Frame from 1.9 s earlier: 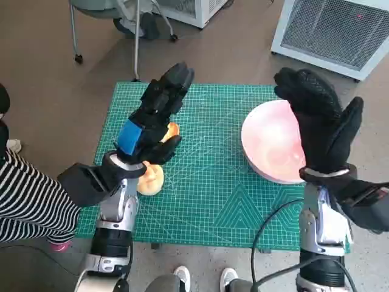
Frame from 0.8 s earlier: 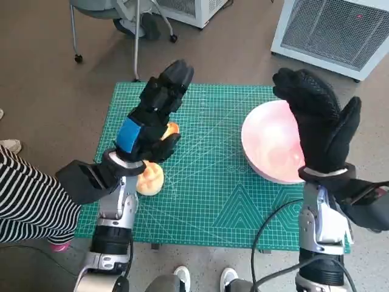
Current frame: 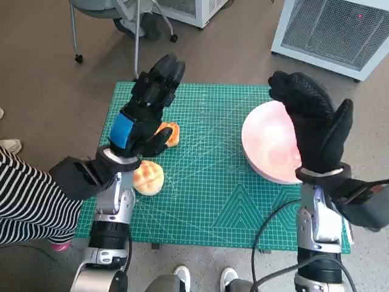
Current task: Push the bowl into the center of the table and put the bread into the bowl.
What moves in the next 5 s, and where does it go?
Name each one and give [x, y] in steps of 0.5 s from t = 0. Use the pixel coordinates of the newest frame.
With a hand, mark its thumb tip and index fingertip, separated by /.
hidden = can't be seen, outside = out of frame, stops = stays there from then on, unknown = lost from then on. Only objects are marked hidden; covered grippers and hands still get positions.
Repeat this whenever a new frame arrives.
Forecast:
pink bowl: [288, 142] [288, 142] [288, 142] [288, 142] [286, 142] [278, 143] [270, 143] [256, 147] [242, 150] [234, 152] [234, 152]
hand on the left: [170, 130]/[171, 57] [169, 130]/[169, 57] [168, 129]/[168, 57] [168, 129]/[167, 58] [166, 128]/[165, 58] [163, 128]/[161, 57] [160, 128]/[157, 57] stops
hand on the right: [348, 101]/[274, 78] [374, 99]/[323, 77] [388, 102]/[357, 81] [388, 112]/[370, 92] [386, 121]/[368, 105] [372, 117]/[347, 106] [357, 113]/[327, 106] [338, 107]/[308, 101] [320, 103]/[290, 98] [314, 98]/[282, 92] [332, 86]/[289, 74]

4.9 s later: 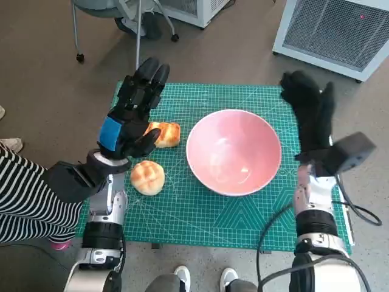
hand on the left: [159, 130]/[154, 60] [167, 132]/[165, 59] [174, 134]/[174, 57] [174, 137]/[180, 57] [162, 133]/[172, 60] [149, 127]/[159, 68] [146, 128]/[155, 78] [146, 133]/[155, 86] [144, 142]/[157, 101] [150, 148]/[163, 110] [154, 151]/[171, 117]
hand on the right: [330, 84]/[291, 74] [340, 94]/[285, 74] [342, 102]/[277, 76] [335, 104]/[268, 79] [335, 103]/[268, 79] [336, 102]/[270, 78] [337, 103]/[270, 78] [337, 104]/[270, 79] [342, 105]/[275, 80] stops

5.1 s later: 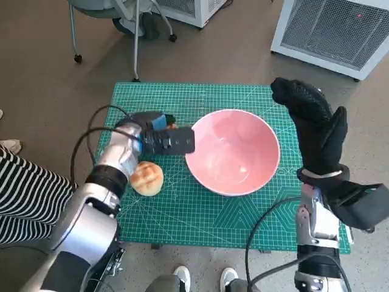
rectangular bread loaf: [157, 134] [158, 137] [158, 138] [157, 136] [162, 109] [177, 89] [199, 106] [222, 140] [221, 153] [235, 152] [239, 158]
hand on the left: [154, 151]/[173, 119] [157, 153]/[176, 122] [157, 154]/[175, 123] [156, 151]/[174, 121] [162, 127]/[179, 94] [177, 107]/[198, 72] [199, 125]/[225, 91] [215, 156]/[246, 130] [212, 169]/[245, 145] [198, 167]/[240, 128] [169, 164]/[212, 115]
hand on the right: [342, 108]/[276, 82] [344, 110]/[277, 83] [344, 111]/[277, 84] [343, 112]/[277, 85] [343, 112]/[277, 85] [343, 112]/[277, 85] [343, 112]/[278, 86] [344, 113]/[278, 87] [345, 113]/[278, 87] [345, 114]/[278, 87] [345, 117]/[278, 89]

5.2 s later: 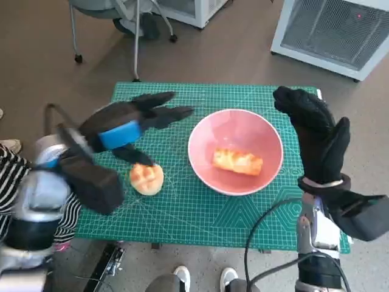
rectangular bread loaf: [238, 162] [243, 155] [239, 160] stops
round bread bun: [147, 178] [147, 178] [147, 178] [147, 178] [148, 176] [150, 169] [148, 169] [159, 144] [197, 139] [216, 153] [221, 165]
hand on the left: [153, 163]/[193, 110] [123, 176]/[163, 123] [120, 192]/[160, 144] [133, 202]/[168, 160] [144, 197]/[174, 161] [146, 188]/[173, 162] [146, 186]/[169, 165] [157, 162]/[182, 137] [194, 158]/[223, 134] [210, 172]/[243, 149] [212, 178]/[251, 148]
hand on the right: [345, 119]/[278, 91] [344, 120]/[277, 92] [342, 119]/[275, 92] [342, 119]/[276, 93] [343, 119]/[277, 92] [346, 120]/[278, 94] [347, 119]/[280, 93] [346, 120]/[280, 94] [347, 123]/[281, 96] [351, 126]/[284, 99] [353, 127]/[286, 99]

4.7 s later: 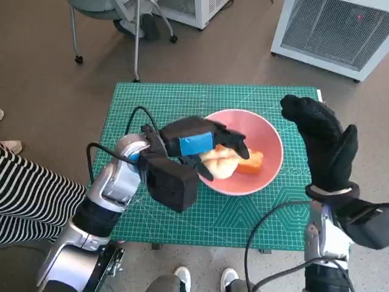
round bread bun: [219, 161] [221, 168] [222, 172] stops
hand on the left: [211, 179]/[247, 156] [213, 177]/[254, 142] [215, 171]/[255, 123] [215, 150]/[242, 84] [208, 125]/[220, 41] [197, 117]/[202, 32] [191, 116]/[191, 32] [193, 120]/[191, 38] [192, 122]/[190, 42] stops
hand on the right: [353, 127]/[285, 100] [353, 127]/[286, 99] [355, 125]/[287, 97] [363, 118]/[290, 88] [376, 103]/[295, 69] [378, 89]/[295, 56] [373, 82]/[293, 53] [369, 80]/[292, 53] [364, 80]/[289, 54] [360, 81]/[287, 56] [355, 83]/[283, 59]

